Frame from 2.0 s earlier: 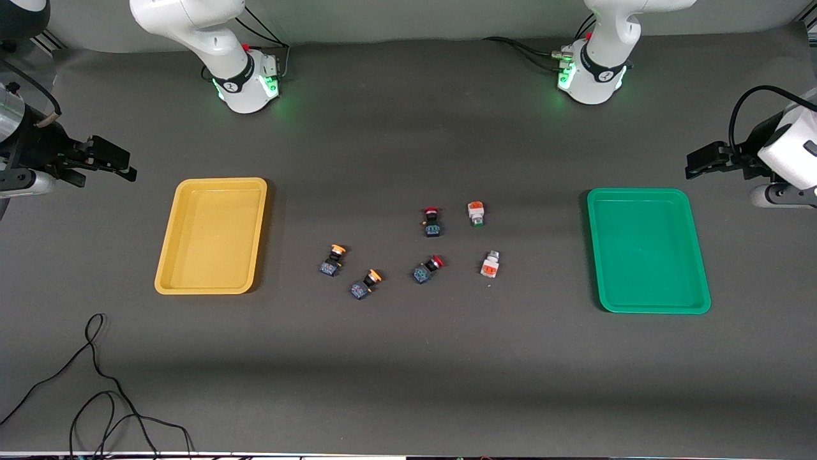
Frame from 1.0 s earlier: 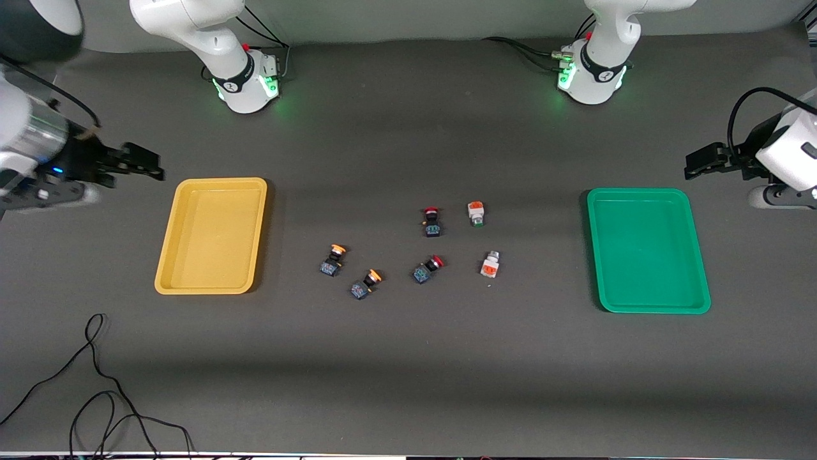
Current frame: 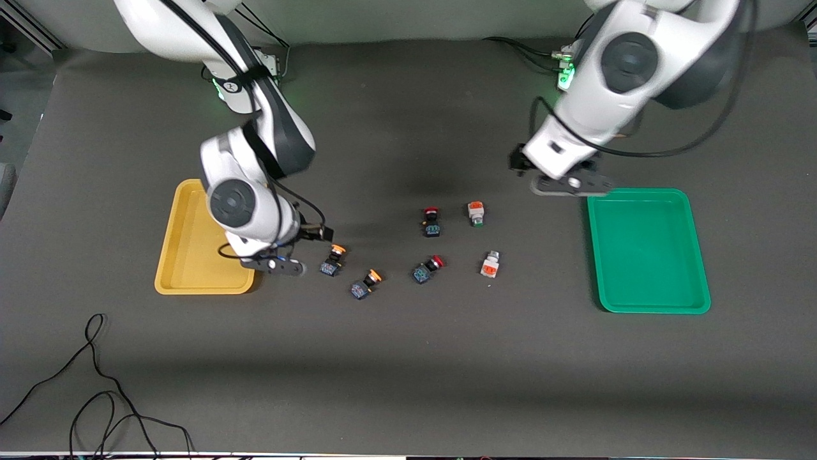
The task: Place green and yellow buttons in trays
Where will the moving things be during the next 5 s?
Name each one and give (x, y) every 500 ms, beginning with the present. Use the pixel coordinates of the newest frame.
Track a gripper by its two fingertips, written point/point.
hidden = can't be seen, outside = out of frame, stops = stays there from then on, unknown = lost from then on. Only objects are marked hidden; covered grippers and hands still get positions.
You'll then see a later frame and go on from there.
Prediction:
yellow-capped black button: (333, 259) (333, 259) (332, 259) (284, 254) (221, 246) (175, 240) (188, 242) (200, 243) stops
green button with white and orange body: (476, 213) (476, 213) (476, 213) hidden hidden hidden hidden (654, 227) (635, 249) stops
robot's left gripper: (522, 173)/(566, 174) (470, 163)/(510, 162) (465, 194)/(500, 192) (461, 208)/(492, 206) (468, 214)/(489, 212) (476, 221)/(490, 219) (516, 220)/(534, 215) (641, 227)/(659, 225) (628, 248)/(643, 248) (623, 252)/(639, 252) (649, 253)/(688, 252)
robot's right gripper: (285, 231)/(322, 237) (305, 254)/(336, 263) (315, 262)/(339, 271) (317, 266)/(330, 271) (216, 246)/(232, 249) (170, 246)/(184, 247) (184, 251)/(207, 253) (207, 258)/(238, 263) (299, 254)/(330, 268) (341, 271)/(368, 289) (350, 285)/(366, 297)

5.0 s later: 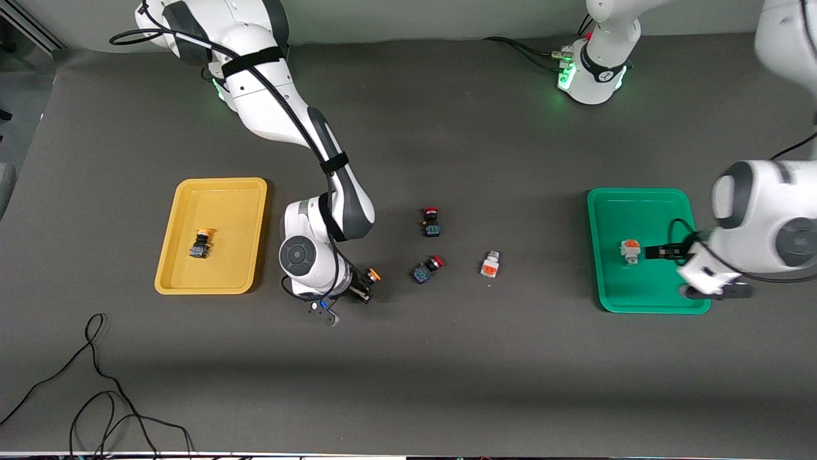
yellow-capped black button: (364, 284) (348, 277) (294, 262) (237, 247) (230, 242) stops
green button with white and orange body: (490, 264) (490, 264) (490, 264) (490, 264) hidden hidden hidden (553, 254) (639, 253) (674, 252) (668, 248)
robot's left gripper: (648, 253)/(686, 252) (652, 259)/(697, 258) (536, 248)/(580, 244) (489, 247)/(528, 251) (477, 257)/(512, 263) (477, 259)/(502, 264) (481, 266)/(496, 267) (526, 257)/(543, 254) (651, 246)/(669, 243) (665, 252)/(681, 251) (659, 245)/(683, 244)
robot's right gripper: (350, 285)/(366, 297) (351, 287)/(362, 295) (286, 269)/(299, 276) (217, 246)/(230, 250) (207, 243)/(231, 248) (187, 254)/(217, 258) (110, 230)/(153, 228) (90, 210)/(134, 206) (93, 180)/(138, 174) (81, 173)/(127, 169) (75, 173)/(121, 172)

